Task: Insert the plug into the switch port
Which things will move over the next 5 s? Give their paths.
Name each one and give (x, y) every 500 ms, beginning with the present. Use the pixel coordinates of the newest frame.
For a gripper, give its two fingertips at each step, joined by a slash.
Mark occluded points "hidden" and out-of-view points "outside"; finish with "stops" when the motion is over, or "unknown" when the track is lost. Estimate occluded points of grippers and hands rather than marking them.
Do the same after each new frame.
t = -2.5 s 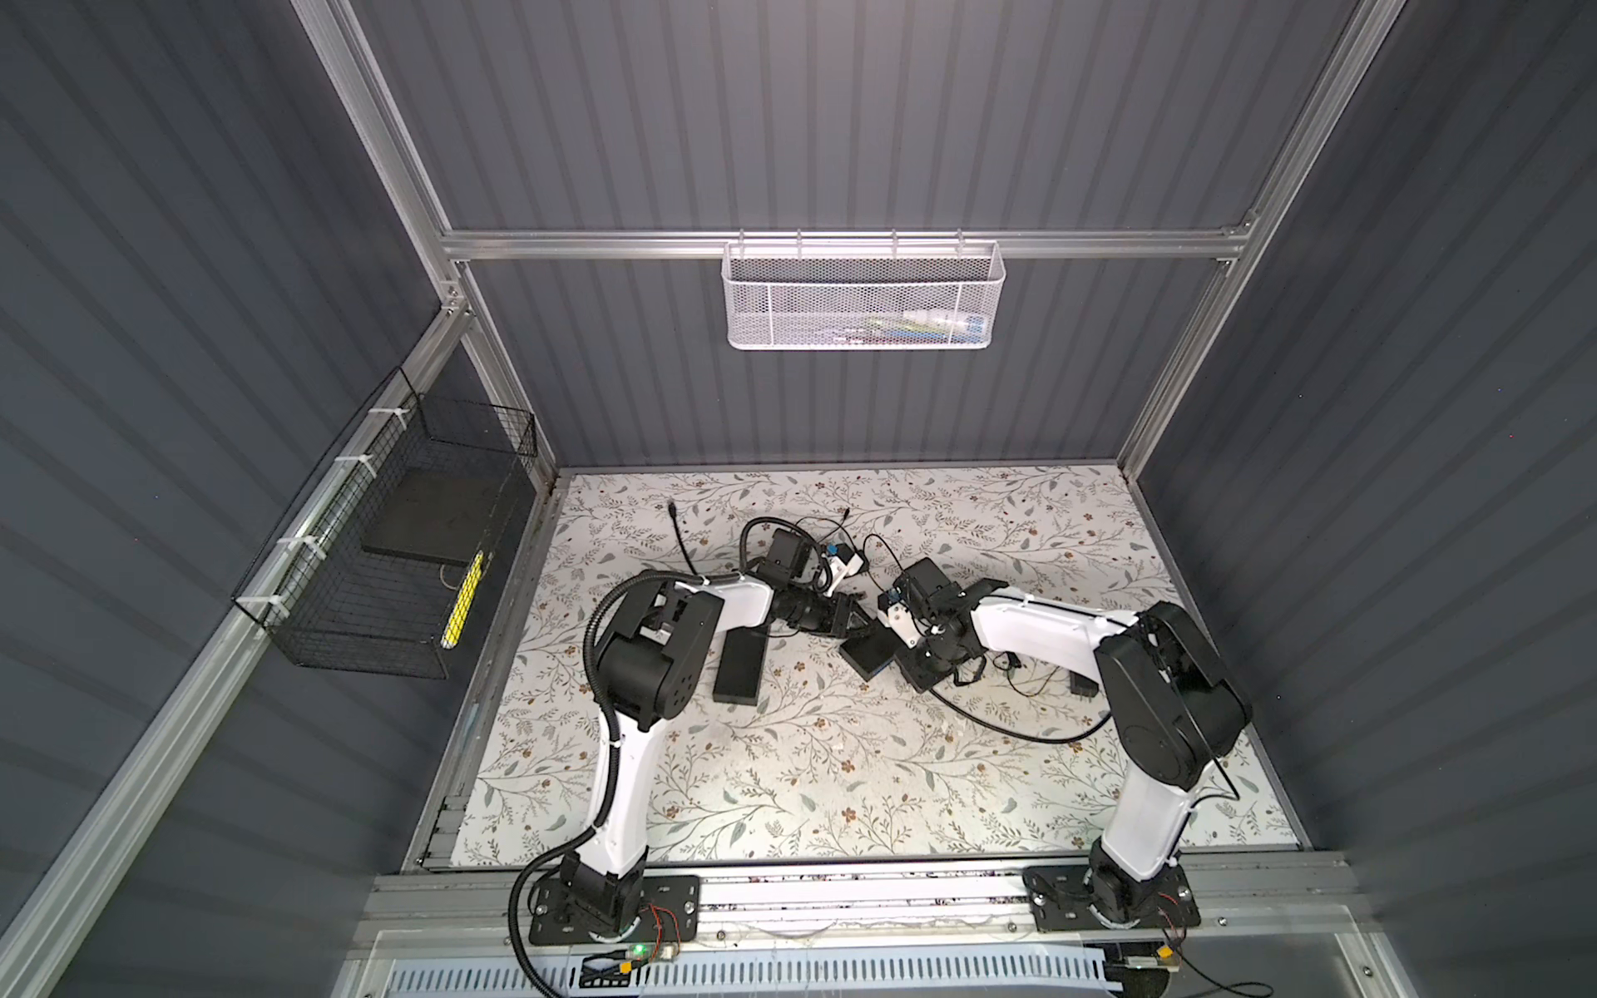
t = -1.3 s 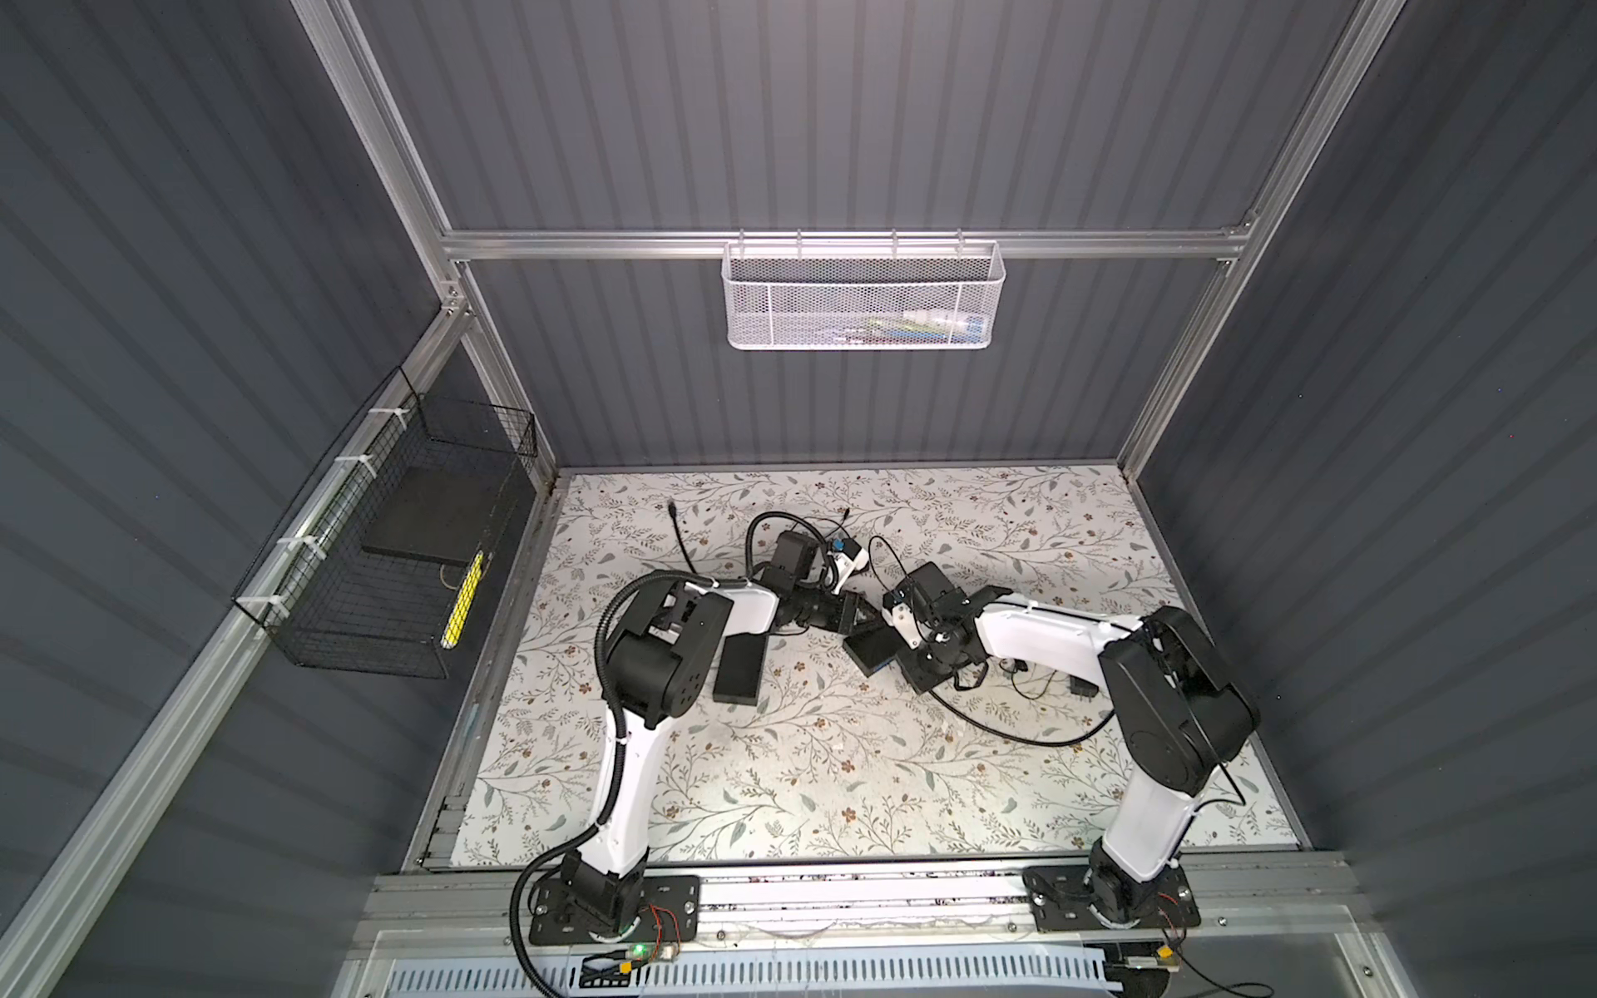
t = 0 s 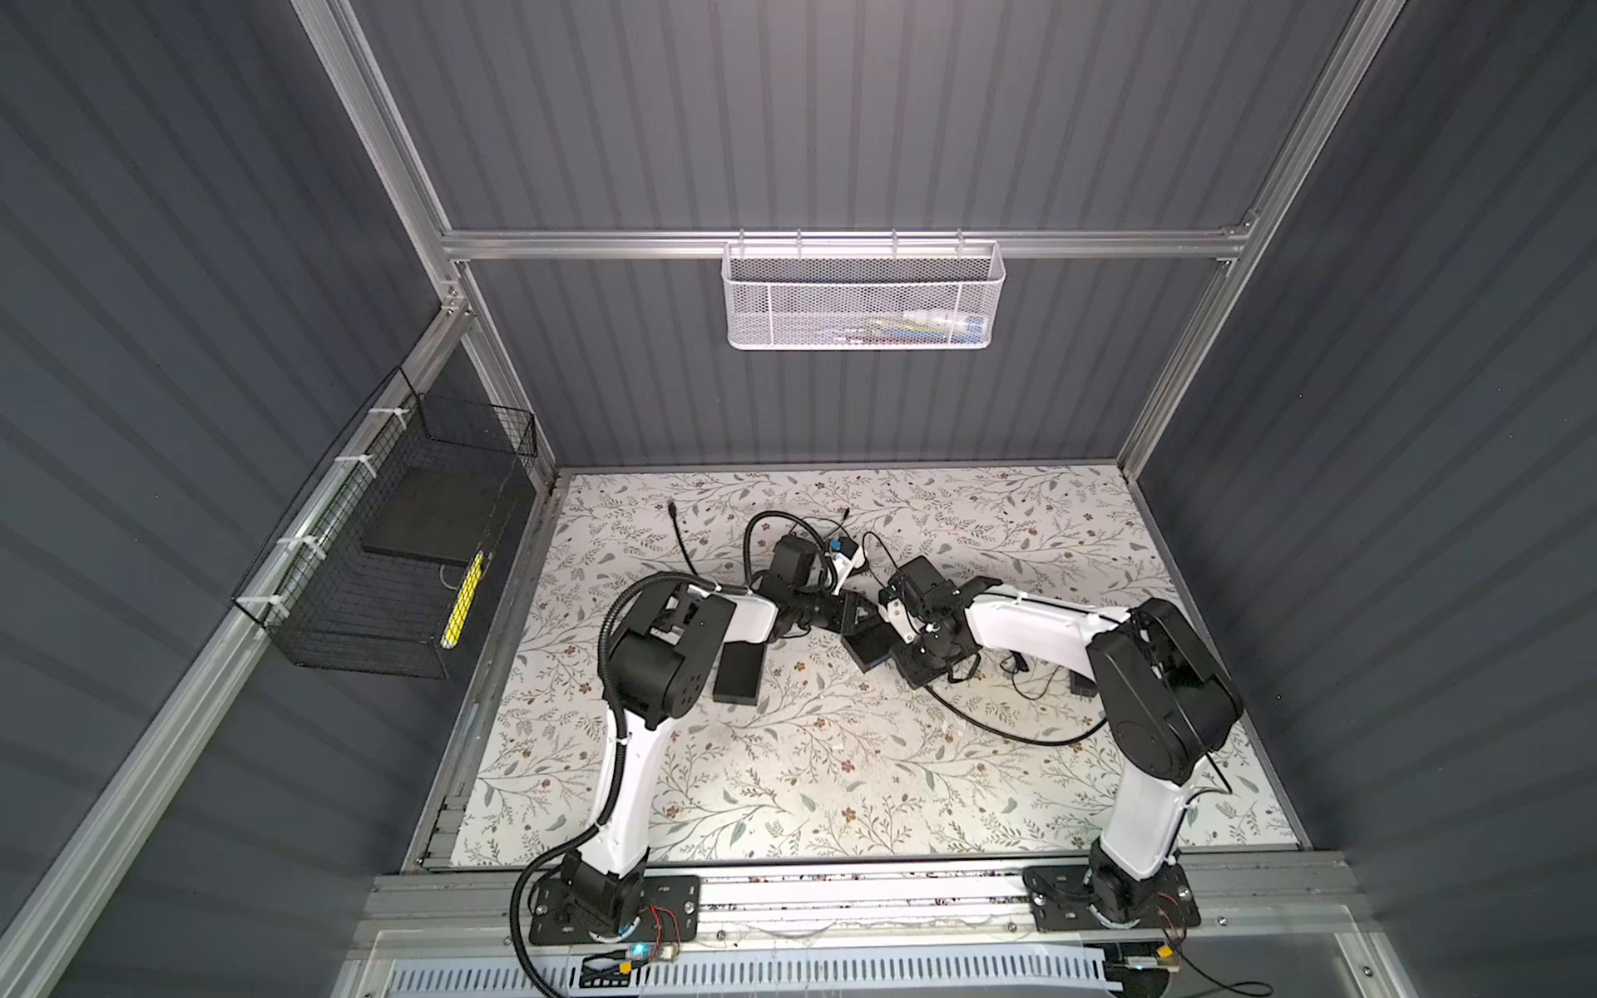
black network switch: (881, 636) (881, 633) (881, 630) (881, 626) (881, 632) (893, 656) (900, 664) stops
black power adapter with thin cord: (1083, 681) (1083, 681) (1083, 681) (1083, 681) (1083, 681) (1083, 681) (1083, 681) (1083, 680) (1083, 676) (1076, 654) (1063, 619)
robot's left gripper: (880, 620)/(887, 621) (880, 616)/(887, 618) (880, 615)/(887, 617) (880, 615)/(887, 617) (879, 615)/(886, 617) (883, 636)/(890, 637) (887, 654)/(896, 655) (886, 651)/(896, 652) (888, 647)/(898, 648) (888, 644)/(899, 645) (892, 635)/(902, 635)
robot's right gripper: (908, 672)/(912, 670) (905, 667)/(909, 665) (904, 667)/(907, 664) (902, 663)/(906, 661) (904, 664)/(908, 662) (897, 645)/(911, 638) (960, 657)/(986, 653) (1074, 698)/(1106, 722) (1073, 700)/(1103, 728) (1058, 648)/(1085, 673) (1072, 616)/(1100, 639)

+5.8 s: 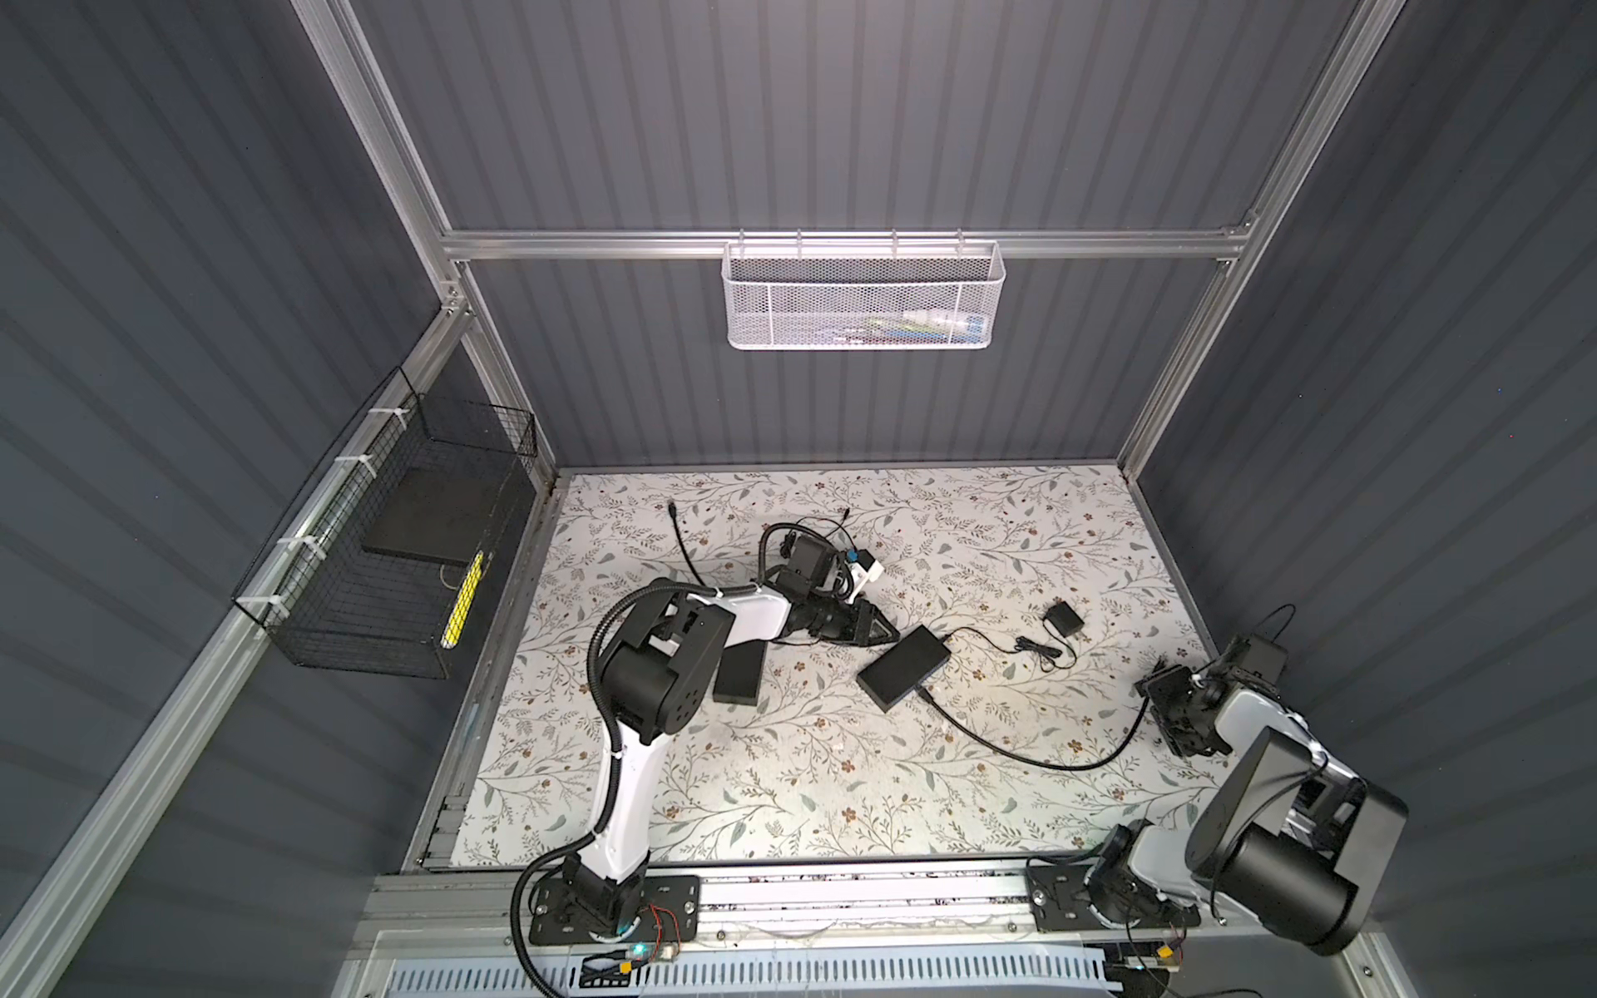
black network switch: (903, 666) (903, 666) (904, 668) (906, 672) (906, 670) (914, 656) (930, 638) (934, 627) (953, 619) stops
black ethernet cable: (1058, 766) (1051, 759) (1052, 748) (1061, 748) (1063, 743) (1071, 712) (1075, 655) (1069, 617) (1083, 611) stops
robot's left gripper: (886, 636)/(897, 636) (882, 645)/(893, 645) (879, 656)/(889, 656) (881, 670)/(893, 670) (882, 671)/(894, 670) (886, 663)/(897, 663) (909, 649)/(919, 649) (911, 646)/(921, 645) (931, 632)/(941, 631) (901, 574)/(919, 575) (766, 535)/(809, 537)
robot's right gripper: (1140, 690)/(1161, 728) (1087, 657)/(1114, 686) (1069, 595)/(1099, 619) (971, 651)/(1005, 652) (911, 731)/(936, 733) (927, 687)/(951, 691) (951, 662)/(976, 663) (951, 644)/(976, 642) (977, 630)/(1007, 629) (1029, 578)/(1094, 575) (949, 549)/(998, 536)

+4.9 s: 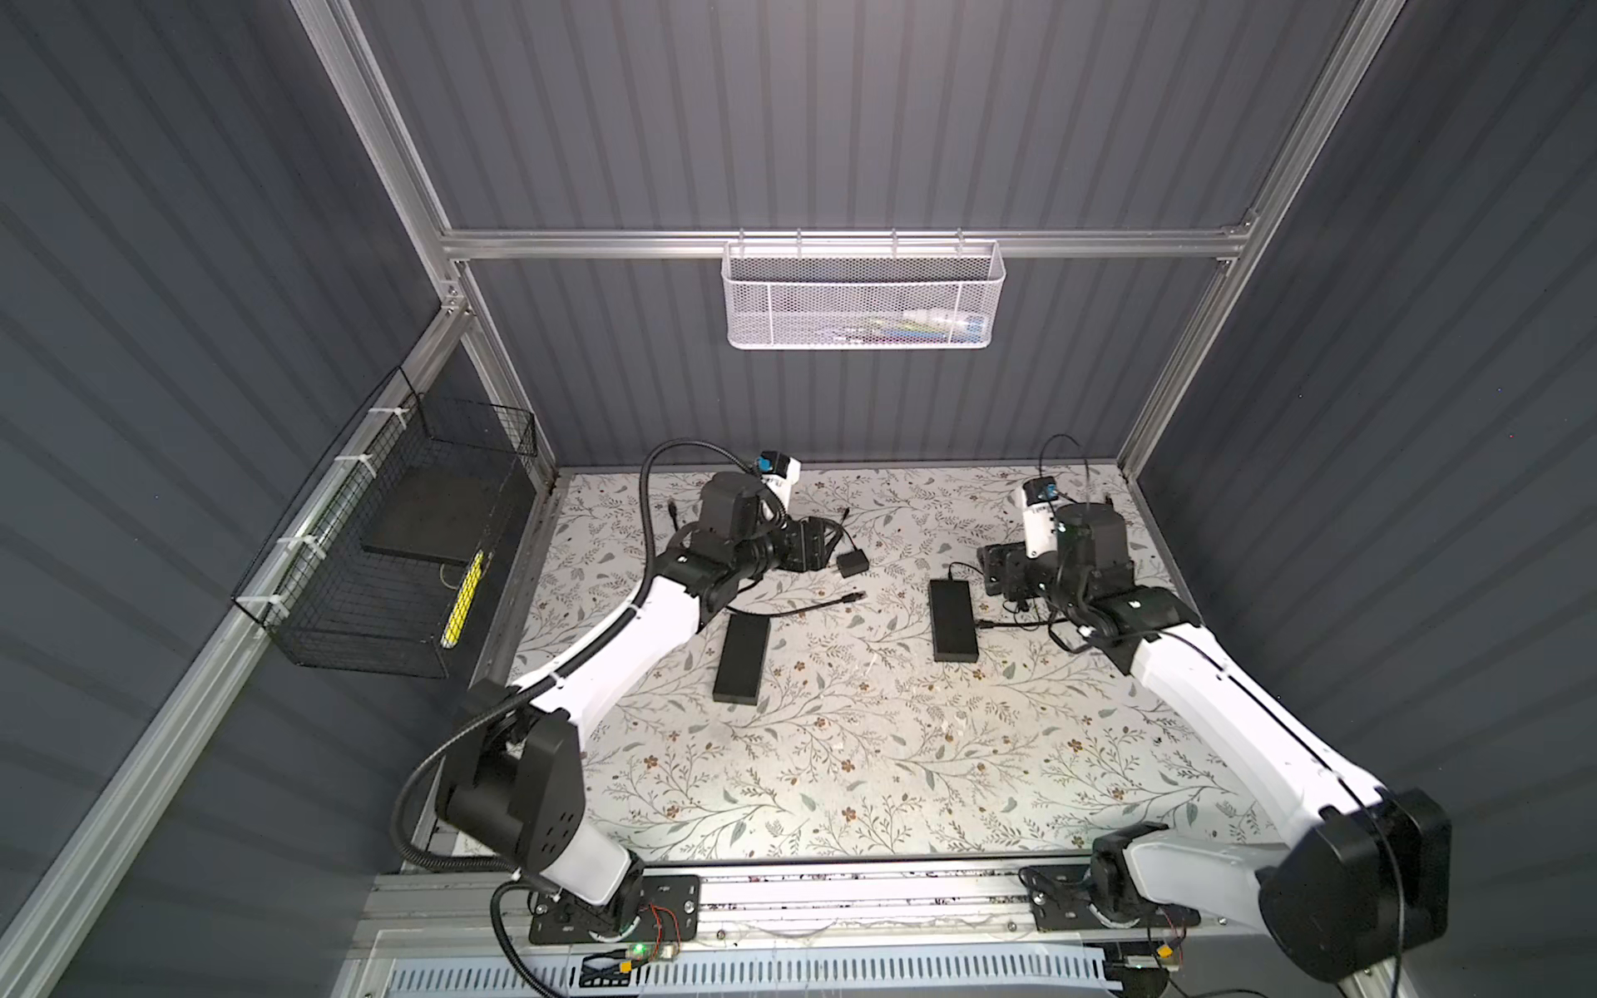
black power adapter with thin cord: (851, 561) (851, 561) (851, 561) (853, 569) (856, 574) (868, 579) (913, 599) (951, 706) (946, 733) (913, 707) (892, 690)
robot's left gripper: (802, 527)/(840, 531) (696, 604)/(741, 595) (688, 630)/(737, 619) (689, 643)/(738, 631) (695, 665)/(744, 652) (702, 662)/(749, 649) (705, 652)/(751, 639) (713, 641)/(758, 629) stops
robot's right gripper: (978, 554)/(1033, 545) (857, 576)/(888, 553) (833, 555)/(861, 540) (846, 552)/(868, 544) (851, 556)/(860, 552) (865, 556)/(866, 555) (911, 569)/(912, 568) (949, 709)/(950, 708) (951, 696)/(952, 696) (914, 672)/(915, 672) (874, 653)/(875, 653)

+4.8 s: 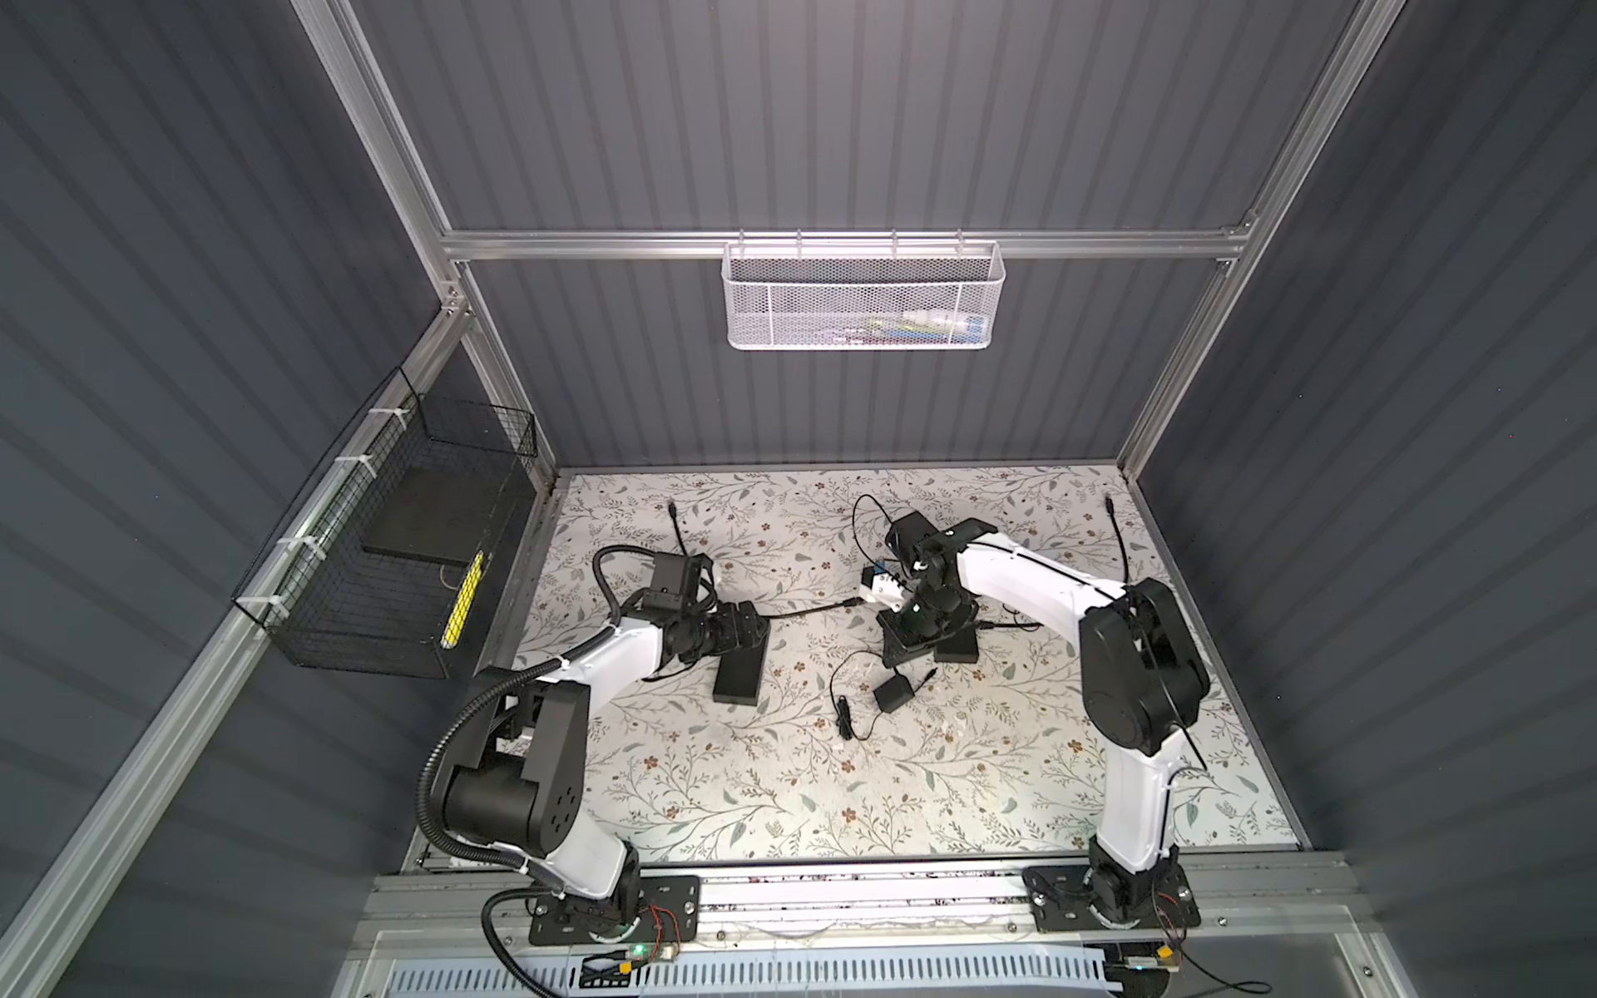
robot's left gripper: (720, 639)/(763, 627) (724, 645)/(766, 634) (724, 645)/(766, 635) (725, 651)/(767, 639) (724, 650)/(767, 638) (724, 646)/(768, 636) (731, 645)/(766, 636) (748, 651)/(774, 639) (725, 648)/(761, 631) (748, 612)/(781, 604) (762, 607)/(793, 599)
robot's right gripper: (886, 665)/(887, 665) (875, 655)/(877, 655) (905, 654)/(922, 650) (907, 673)/(924, 680) (907, 673)/(921, 678) (913, 669)/(914, 669) (921, 645)/(923, 645) (914, 626)/(916, 625) (866, 680)/(867, 679) (785, 729)/(786, 728) (788, 732)/(790, 731)

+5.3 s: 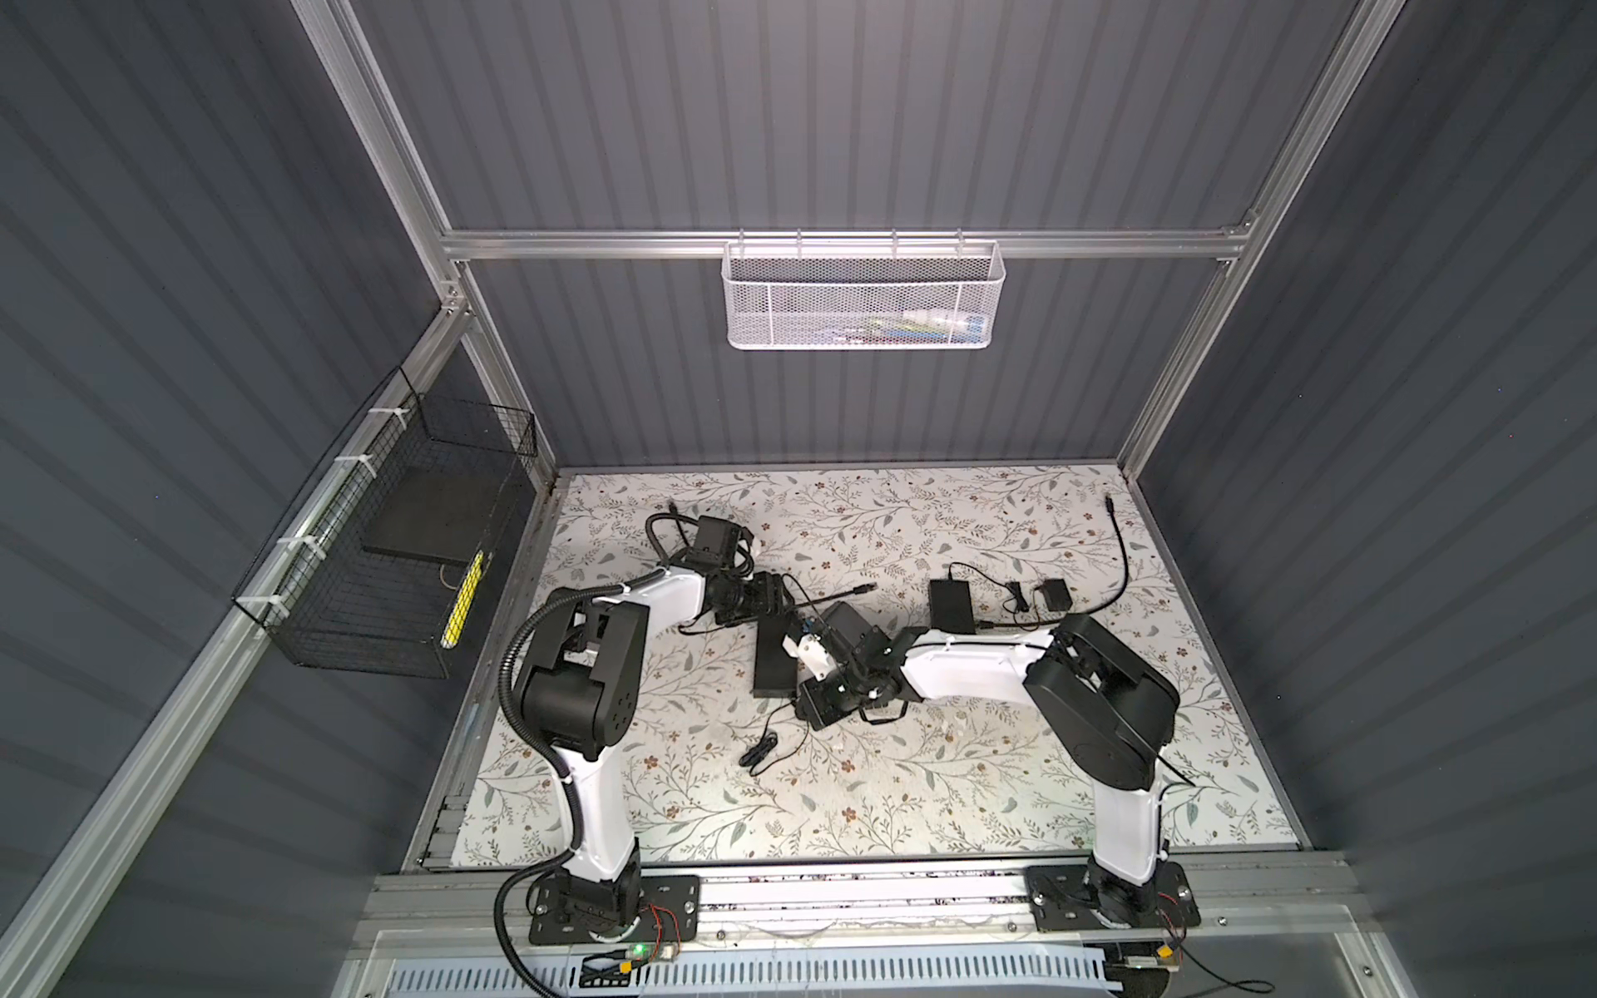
robot's left gripper: (763, 612)/(793, 604) (759, 625)/(790, 617) (757, 565)/(789, 561) (775, 589)/(803, 584) (783, 592)/(810, 588) (776, 602)/(804, 599) (767, 628)/(796, 623) (767, 628)/(796, 623) (767, 627)/(795, 622) (761, 623)/(793, 617) (780, 624)/(805, 618)
robot's right gripper: (798, 715)/(800, 714) (818, 700)/(820, 700) (818, 698)/(819, 697) (787, 717)/(788, 716) (797, 698)/(799, 697) (813, 703)/(814, 702) (839, 702)/(840, 701) (840, 700)/(841, 699) (836, 707)/(837, 706) (848, 710)/(849, 709) (847, 690)/(848, 689)

